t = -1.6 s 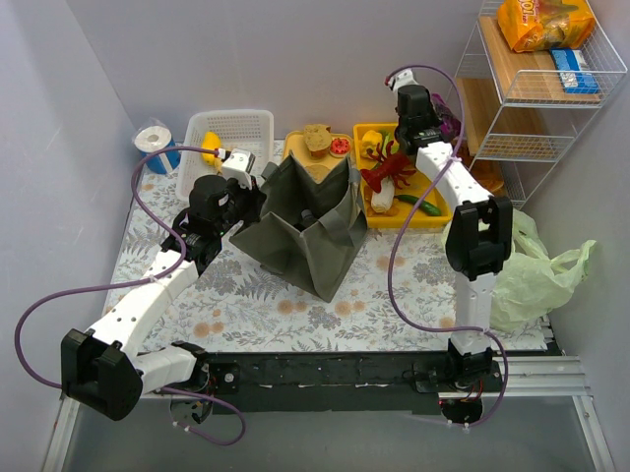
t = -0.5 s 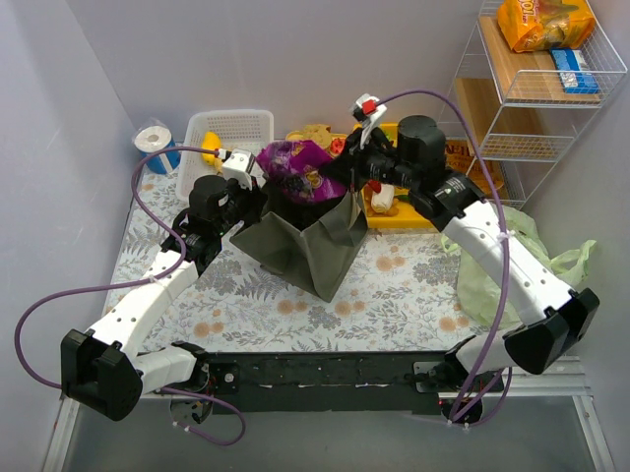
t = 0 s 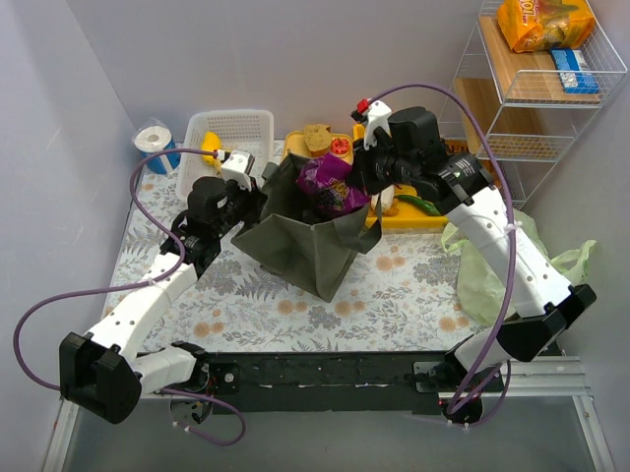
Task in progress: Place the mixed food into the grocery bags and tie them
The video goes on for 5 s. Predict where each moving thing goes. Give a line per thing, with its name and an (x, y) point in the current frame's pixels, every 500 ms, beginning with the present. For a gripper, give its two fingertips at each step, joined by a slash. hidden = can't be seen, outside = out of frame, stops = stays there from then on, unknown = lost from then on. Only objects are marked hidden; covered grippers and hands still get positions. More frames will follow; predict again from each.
purple snack packet: (332, 186) hidden hidden (308, 218) (306, 218) (303, 219) (292, 223) (264, 230) (221, 241) (207, 249) hidden
olive fabric tote bag: (303, 227) (303, 227) (303, 227) (303, 227) (303, 227) (301, 226) (286, 222) (260, 227) (226, 243) (209, 252) (172, 266)
round yellow lemon: hidden hidden (223, 159) hidden hidden hidden hidden hidden (200, 165) stops
white plastic basket: (226, 154) (226, 154) (226, 154) (226, 154) (226, 154) (226, 154) (226, 154) (216, 157) (196, 164) stops
robot's left gripper: (265, 194)/(267, 195) (264, 197)/(266, 197) (264, 197)/(266, 197) (265, 194)/(267, 195) (265, 194)/(267, 195) (265, 194)/(267, 194) (242, 188)/(244, 188) (190, 183)/(192, 183) (161, 195)/(164, 195) (137, 208)/(140, 208) (97, 213)/(100, 212)
robot's right gripper: (346, 180)/(346, 180) (307, 225)/(307, 225) (300, 215)/(324, 197) (358, 183)/(388, 173) (328, 192)/(352, 189) (329, 188)/(353, 187) (331, 191)/(331, 191) (299, 201)/(299, 201) (260, 221)/(260, 221) (227, 239)/(227, 239) (201, 261)/(201, 261)

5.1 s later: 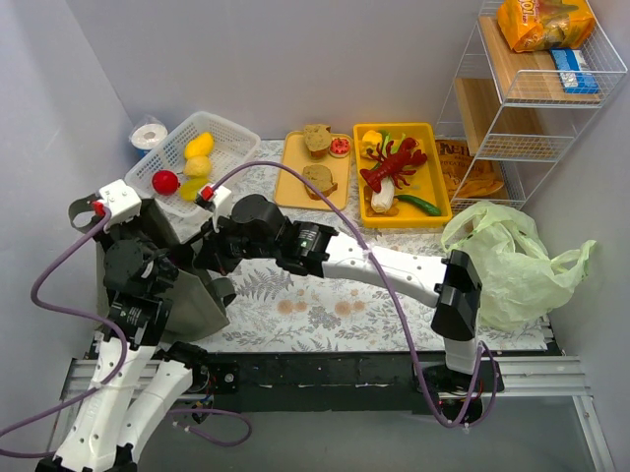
olive fabric tote bag: (161, 270) (143, 266) (115, 274) (108, 270) stops
light green plastic bag: (514, 265) (514, 265) (514, 265) (514, 265) (514, 265) (514, 265) (513, 265) (500, 266) (470, 272) (399, 285) (396, 285)
robot's left gripper: (95, 214)/(98, 213) (95, 200)/(98, 199) (71, 188)/(114, 167) (126, 142)/(173, 133) (287, 161)/(321, 169) (289, 191)/(320, 201) (292, 191)/(323, 203) (291, 191)/(322, 202) (285, 188)/(317, 202) (237, 179)/(274, 188) (293, 211)/(318, 234)
robot's right gripper: (194, 263)/(194, 263) (184, 258)/(184, 258) (179, 244)/(193, 229) (225, 214)/(244, 193) (383, 213)/(418, 208) (424, 240)/(457, 235) (424, 249)/(447, 242) (421, 249)/(421, 249) (363, 244)/(363, 244) (303, 256)/(310, 247) (335, 245)/(352, 237)

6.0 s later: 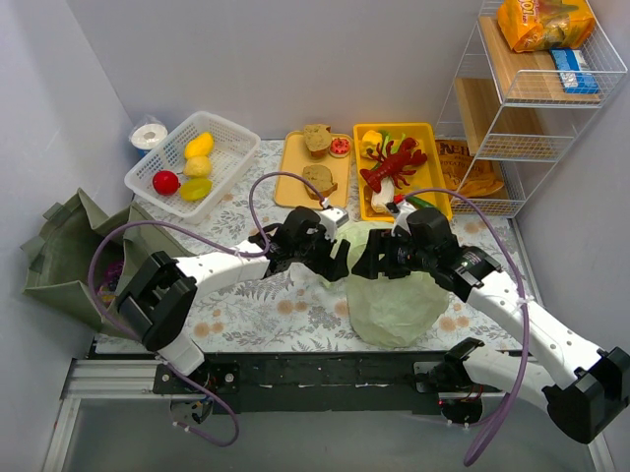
light green plastic bag: (392, 284) (391, 283) (384, 282) (357, 279) (340, 275) (337, 272) (318, 264) (299, 256) (293, 254) stops
robot's left gripper: (330, 260)/(348, 273) (346, 266)/(349, 268) (346, 259)/(347, 259) (310, 206)/(311, 206) (283, 202)/(284, 203) (284, 215)/(285, 215) (259, 207)/(260, 207) (232, 204)/(234, 204) stops
robot's right gripper: (352, 269)/(373, 267) (363, 256)/(386, 253) (368, 279)/(377, 278) (336, 310)/(336, 310) (328, 329)/(341, 315) (294, 245)/(316, 221) (340, 183)/(366, 178) (371, 204)/(394, 204) (391, 201)/(413, 199) (409, 200)/(425, 193) (416, 199)/(421, 197)

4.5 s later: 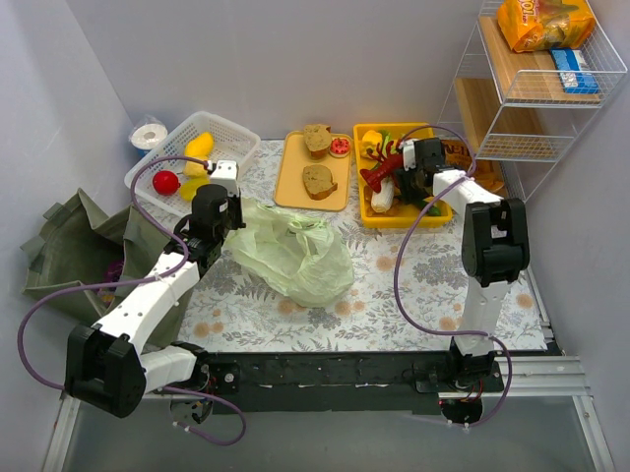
light green plastic bag: (293, 254) (293, 254) (293, 254) (293, 254) (293, 254) (293, 254) (294, 253) (294, 252) (268, 244) (262, 241) (262, 241)
green cucumber: (420, 205) (419, 202) (426, 196) (415, 195) (320, 213) (265, 228) (284, 240) (295, 259) (266, 252) (258, 249) (258, 249)
robot's left gripper: (236, 204)/(237, 205) (237, 205)/(239, 205) (239, 204)/(241, 205) (242, 205)/(243, 205) (242, 205)/(244, 205) (242, 205)/(243, 205) (242, 205)/(243, 205) (231, 205)/(233, 205) (182, 204)/(184, 204) (184, 201)/(185, 201) (194, 202)/(195, 201)
robot's right gripper: (408, 199)/(424, 193) (416, 200)/(422, 197) (428, 187)/(433, 185) (407, 184)/(413, 182) (300, 189)/(305, 185) (275, 233)/(280, 229) (289, 249)/(304, 238) (277, 222)/(296, 205) (298, 171)/(318, 162) (303, 188)/(323, 179) (309, 194)/(325, 183)

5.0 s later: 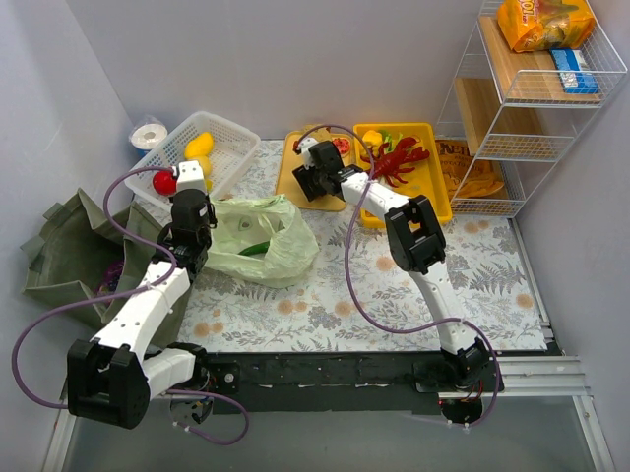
light green plastic bag: (262, 241) (262, 241) (262, 241) (262, 241) (262, 241) (263, 239) (266, 236) (269, 233) (282, 239) (303, 244) (312, 247)
green cucumber: (258, 249) (258, 249) (258, 249) (258, 249) (261, 248) (269, 245) (277, 242) (285, 239) hidden hidden hidden
bread slice: (319, 181) (311, 175) (279, 143) (233, 217) (247, 227) (244, 229) (245, 230) (248, 230) (266, 230) (290, 232) (300, 234)
robot's left gripper: (195, 202)/(196, 201) (210, 200)/(212, 200) (202, 201)/(203, 201) (197, 199)/(199, 199) (197, 199)/(199, 199) (200, 199)/(201, 198) (204, 198)/(206, 198) (212, 198)/(213, 198) (221, 205)/(223, 205) (233, 197)/(260, 199) (208, 154)/(240, 147)
robot's right gripper: (308, 193)/(325, 182) (317, 186)/(317, 186) (280, 144)/(280, 144) (238, 228)/(238, 228) (255, 237)/(259, 235) (249, 237)/(269, 222) (269, 227)/(291, 212) (287, 223)/(300, 212) (302, 212)/(302, 212) (354, 219)/(354, 219) (357, 224)/(357, 224)

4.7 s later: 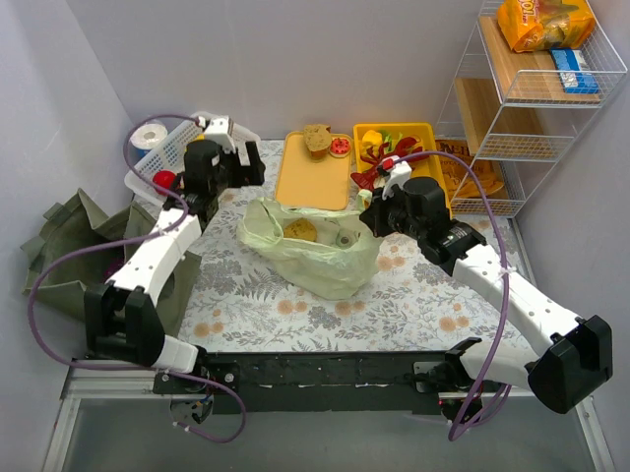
light green plastic bag: (312, 246) (312, 248) (312, 250) (312, 252) (312, 252) (312, 252) (312, 252) (313, 252) (320, 253) (325, 254) (326, 254)
green cucumber: hidden hidden hidden (333, 260) (333, 260) (333, 260) (333, 260) (333, 257) (336, 242) (330, 239) (331, 239)
round yellow lemon: hidden hidden hidden hidden hidden (304, 191) (323, 240) (330, 237) hidden hidden hidden
robot's left gripper: (229, 166)/(263, 165) (193, 162)/(222, 153) (182, 169)/(211, 162) (184, 174)/(208, 168) (214, 158)/(240, 154) (317, 213)/(336, 228) (319, 244)/(338, 255) (322, 239)/(346, 249) (304, 231)/(328, 247) (286, 271)/(309, 279) (272, 261)/(298, 263)
robot's right gripper: (360, 216)/(360, 216) (355, 224)/(355, 224) (352, 229)/(352, 229) (353, 229)/(353, 229) (353, 230)/(353, 230) (355, 229)/(355, 229) (356, 227)/(356, 227) (357, 227)/(357, 227) (370, 221)/(370, 221) (373, 216)/(373, 216) (373, 215)/(373, 215)

